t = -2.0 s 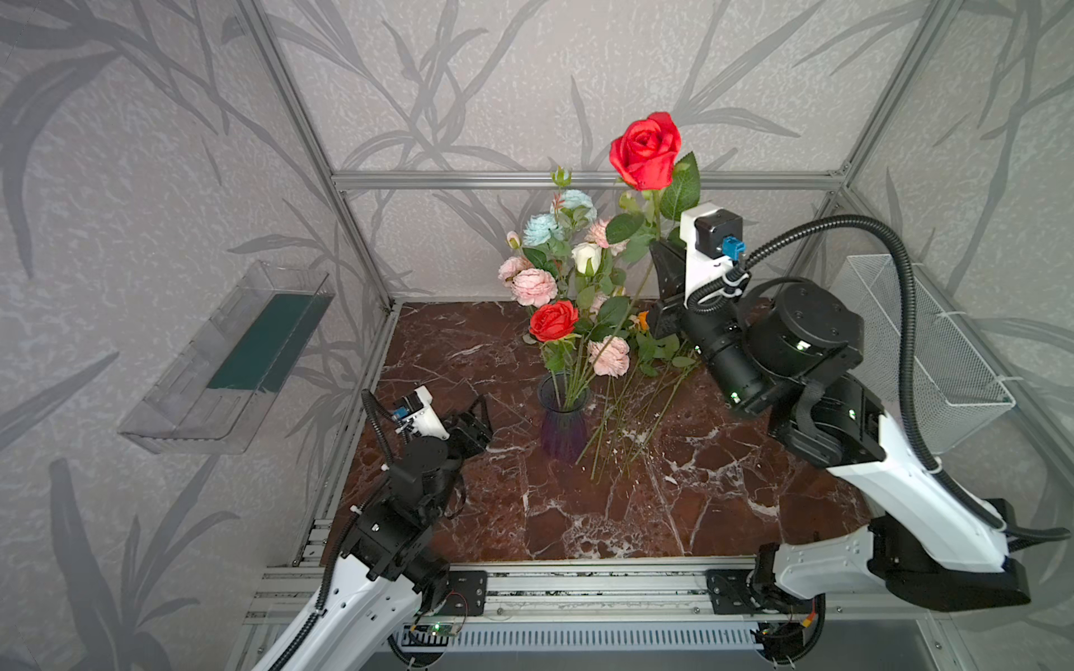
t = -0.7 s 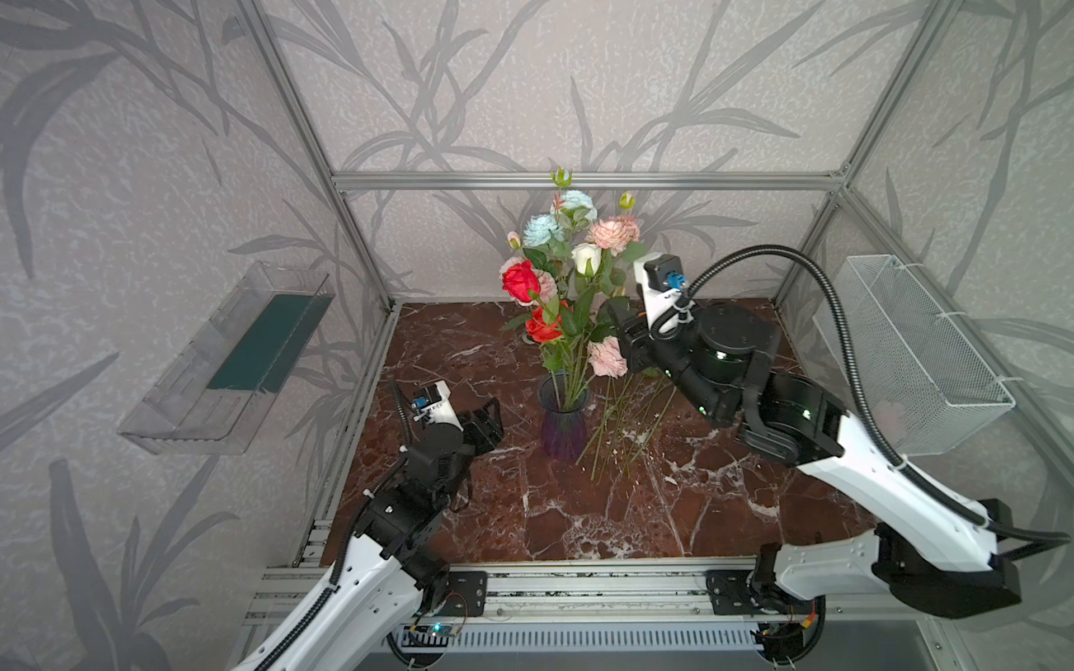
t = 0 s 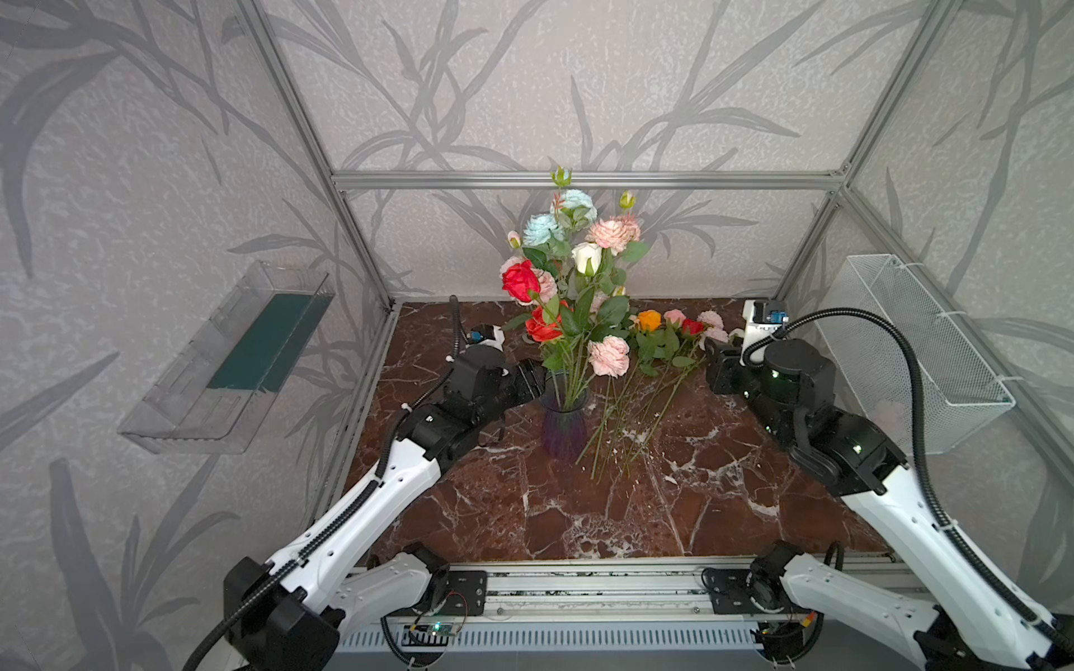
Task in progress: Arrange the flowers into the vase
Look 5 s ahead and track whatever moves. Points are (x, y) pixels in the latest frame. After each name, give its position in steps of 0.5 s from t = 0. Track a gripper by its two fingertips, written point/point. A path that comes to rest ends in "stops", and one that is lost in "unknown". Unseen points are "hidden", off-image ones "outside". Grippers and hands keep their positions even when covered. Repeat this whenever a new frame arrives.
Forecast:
red rose: (534, 322) (534, 322) (534, 322) (534, 323) (526, 326) (489, 320) (452, 305) (437, 286) (432, 281) stops
purple glass vase: (564, 418) (564, 418) (564, 418) (562, 419) (558, 417) (530, 408) (498, 383) (484, 356) (479, 349) stops
robot's left gripper: (522, 374)/(545, 365) (530, 393)/(550, 386) (537, 397)/(553, 392) (545, 391)/(549, 389) (541, 391)/(545, 390) (508, 384)/(511, 383) (469, 358)/(472, 356) (456, 324)/(459, 322) (444, 318)/(453, 313) (436, 328)/(454, 319) (426, 328)/(448, 316)
robot's right gripper: (708, 338)/(733, 339) (708, 351)/(731, 353) (706, 359)/(728, 361) (710, 362)/(732, 364) (711, 362)/(733, 364) (707, 361)/(728, 363) (702, 362)/(722, 364) (702, 360)/(721, 362) (700, 360)/(719, 362) stops

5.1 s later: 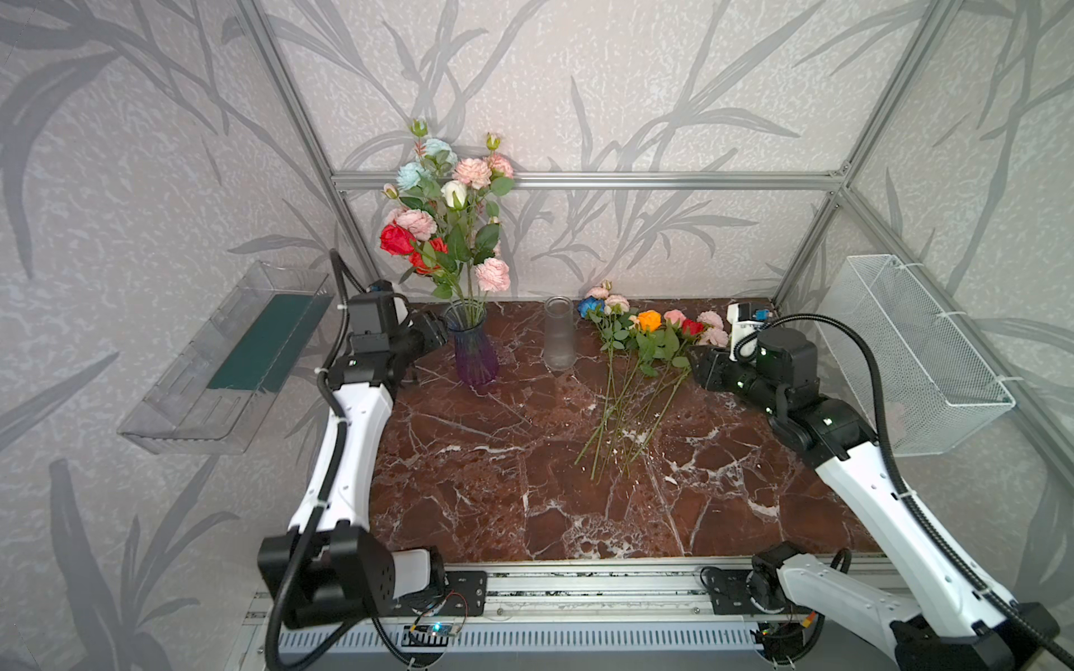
robot's left gripper: (422, 332)/(445, 321) (443, 375)/(457, 364) (525, 325)/(542, 323) (501, 329)/(523, 330) (518, 332)/(539, 330) (535, 297)/(556, 293) (541, 278)/(561, 273) (546, 284)/(565, 278) (550, 292)/(569, 286) (557, 295)/(574, 289) (567, 305)/(583, 300)
robot's right gripper: (686, 349)/(705, 350) (608, 311)/(628, 312) (578, 285)/(598, 287) (571, 308)/(590, 310) (571, 304)/(589, 307) (574, 297)/(591, 302) (574, 301)/(590, 305) (583, 307)/(599, 312) (583, 307)/(599, 312) (585, 310)/(601, 315) (587, 316)/(602, 320)

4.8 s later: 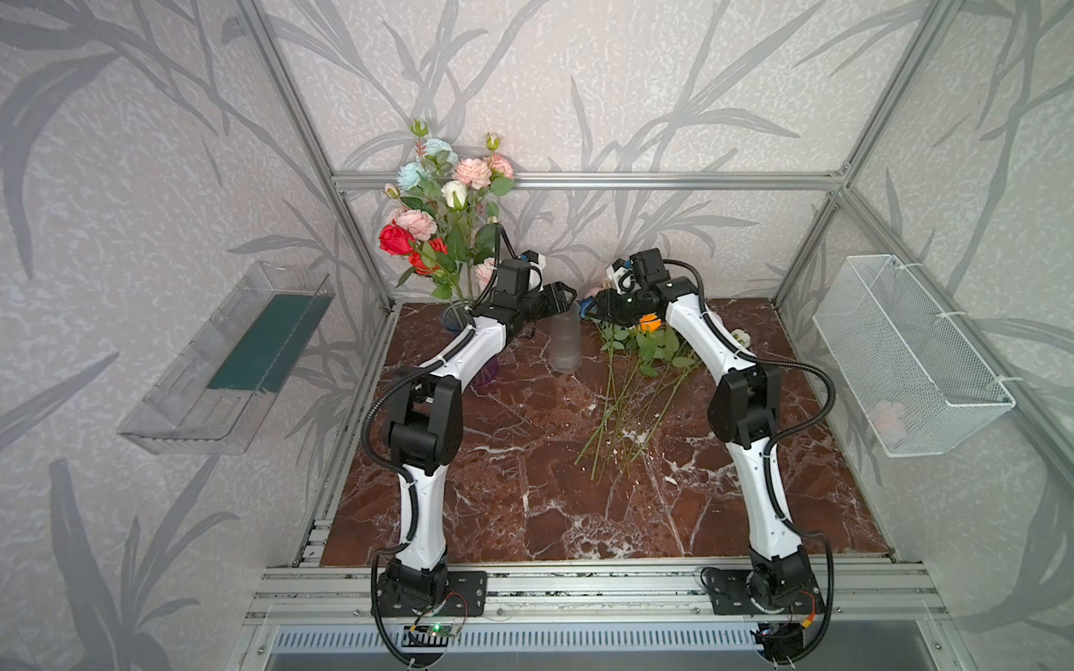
clear frosted glass vase: (566, 335) (575, 341) (581, 349) (586, 357) (587, 366) (581, 377) (575, 395) stops
robot's left gripper: (561, 298)/(578, 293) (571, 310)/(588, 305) (576, 319)/(593, 314) (581, 328)/(598, 324) (582, 338)/(598, 334) (577, 344)/(594, 340) (570, 362)/(587, 359) (547, 351)/(572, 351) (489, 325)/(522, 324) (490, 341)/(520, 338) (489, 341)/(518, 337)
robot's right gripper: (586, 312)/(601, 316) (593, 315)/(608, 320) (598, 328)/(612, 333) (602, 326)/(617, 331) (601, 344)/(615, 349) (592, 357)/(606, 361) (586, 371)/(599, 374) (618, 355)/(635, 358) (610, 359)/(617, 359) stops

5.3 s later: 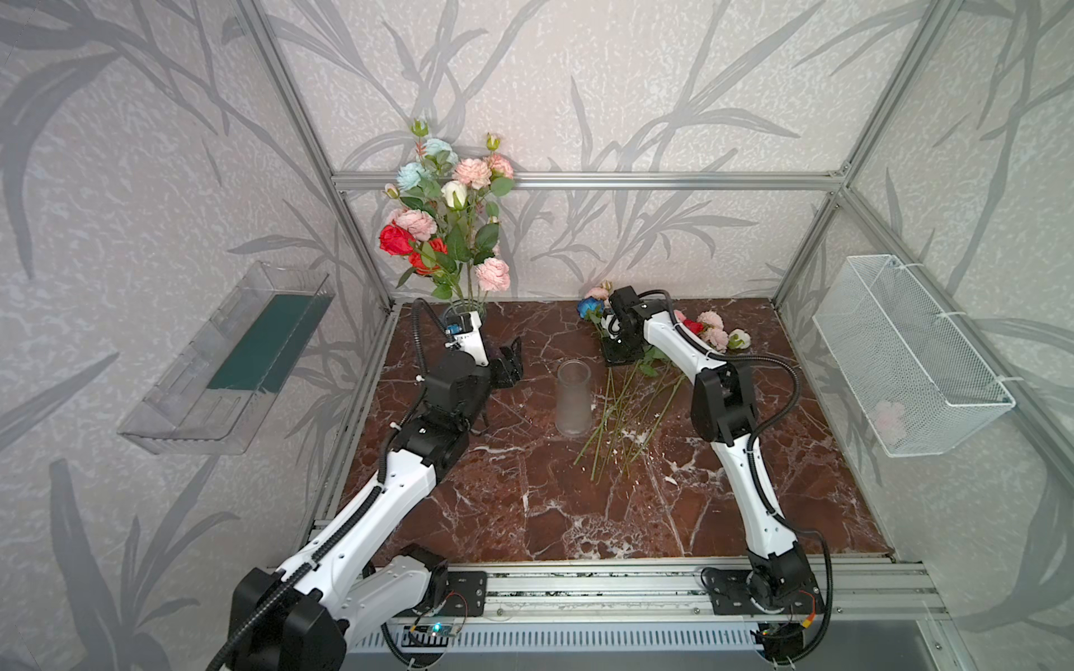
blue rose: (619, 372) (616, 374) (643, 309) (670, 244) (658, 209) (593, 252) (563, 302) stops
robot's right gripper: (605, 364)/(610, 364) (610, 363)/(610, 363) (624, 323)/(624, 323) (653, 261)/(653, 261) (647, 230)/(647, 230) (591, 276)/(591, 276) (580, 324)/(587, 323) (613, 314)/(631, 313) (600, 364)/(613, 364) (611, 356)/(611, 356) (602, 317)/(613, 317)

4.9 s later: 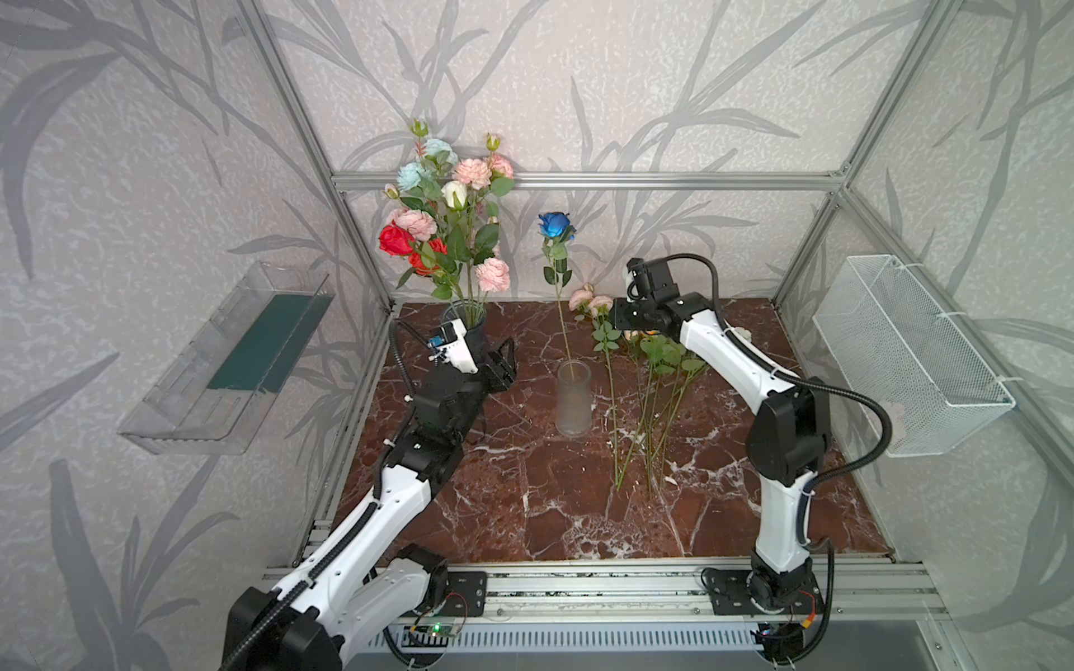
pink two-bloom flower stem: (606, 367) (606, 368) (606, 371) (608, 369) (611, 370) (622, 347) (664, 237) (690, 179) (631, 203) (589, 267) (581, 277)
robot's left gripper: (486, 343)/(510, 338) (487, 343)/(510, 338) (486, 342)/(509, 336) (485, 341)/(509, 336) (485, 342)/(509, 336) (485, 342)/(509, 336) (484, 340)/(507, 336) (523, 342)/(542, 343) stops
robot's right gripper: (609, 315)/(621, 316) (599, 371)/(608, 369) (607, 362)/(608, 362) (600, 364)/(609, 362) (610, 373)/(614, 372) (620, 357)/(621, 357) (649, 293)/(650, 293) (650, 248)/(651, 248) (613, 276)/(614, 276) (584, 318)/(586, 318) (576, 335)/(582, 334)

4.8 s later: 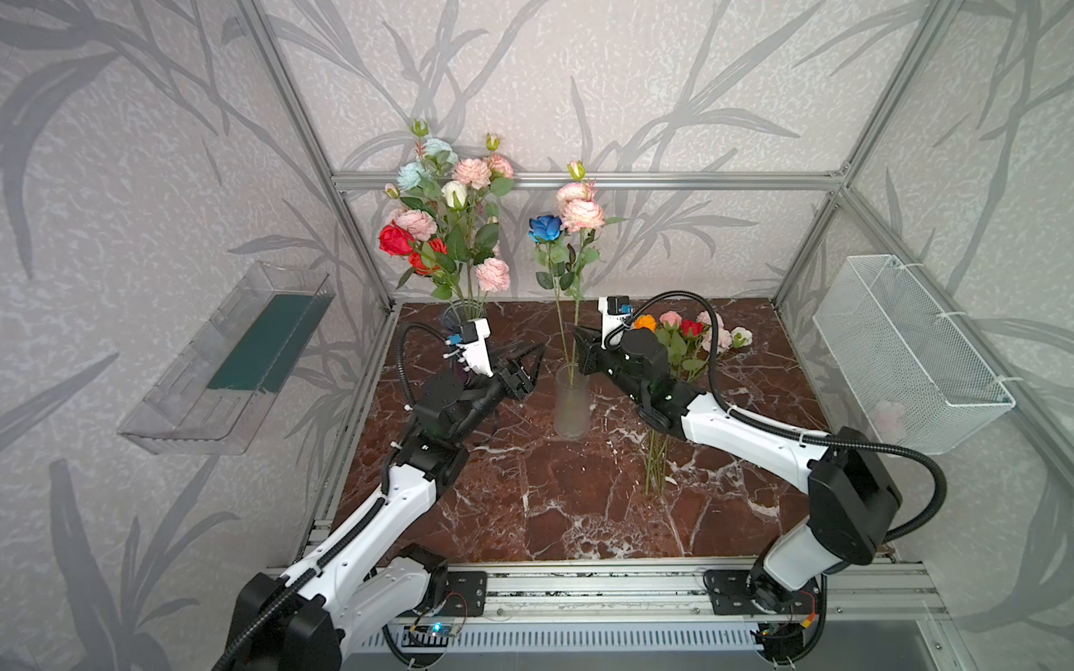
cream rose: (639, 391) (639, 391) (639, 391) (639, 391) (639, 391) (638, 375) (635, 348) (676, 283) (658, 244) (630, 252) (604, 290)
robot's right gripper: (575, 328)/(580, 327) (575, 339)/(585, 338) (590, 338)/(610, 334) (654, 347)/(667, 347) (630, 383)/(644, 382) (638, 391)/(638, 391) (629, 352)/(629, 352) (664, 302)/(664, 302) (643, 263)/(644, 263) (615, 267)/(616, 267) (587, 319)/(590, 318)

